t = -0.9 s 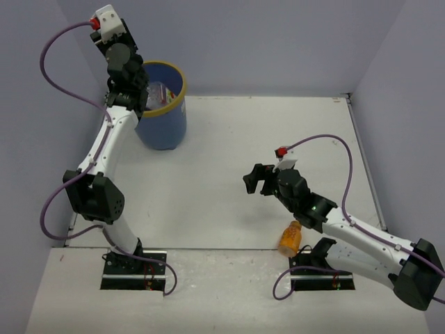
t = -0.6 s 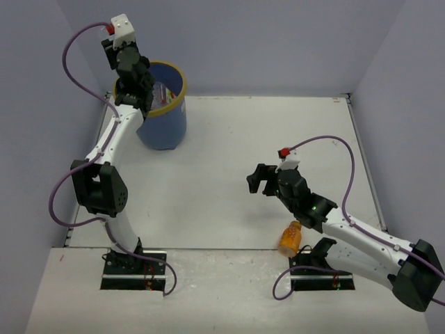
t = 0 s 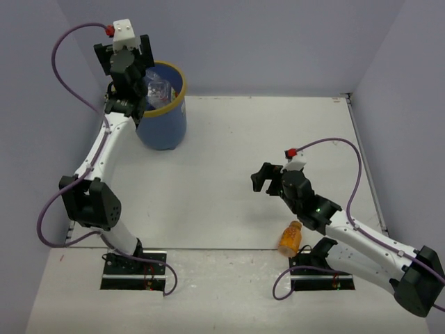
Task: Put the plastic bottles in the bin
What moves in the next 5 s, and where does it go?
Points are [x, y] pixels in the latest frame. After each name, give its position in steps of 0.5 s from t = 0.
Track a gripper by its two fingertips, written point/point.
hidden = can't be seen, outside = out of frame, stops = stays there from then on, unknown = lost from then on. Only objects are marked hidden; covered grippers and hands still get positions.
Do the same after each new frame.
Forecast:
orange plastic bottle: [291, 239] [291, 239] [291, 239] [291, 239] [291, 238] [293, 237] hidden [196, 125] [115, 58] hidden [137, 106]
robot's left gripper: [110, 52]/[139, 47] [172, 59]/[201, 69] [229, 170]/[245, 185] [269, 214]/[285, 230] [284, 224]/[303, 239] [284, 233]/[297, 243] [261, 211]/[277, 218] [180, 125]/[199, 121] [107, 61]/[125, 54] [119, 82]/[145, 76] [109, 75]/[136, 64]
robot's right gripper: [253, 175]/[275, 176] [279, 163]/[300, 172] [287, 161]/[306, 174] [293, 164]/[312, 177] [296, 165]/[315, 179] [299, 166]/[318, 180] [299, 166]/[318, 180] [298, 167]/[317, 181] stops

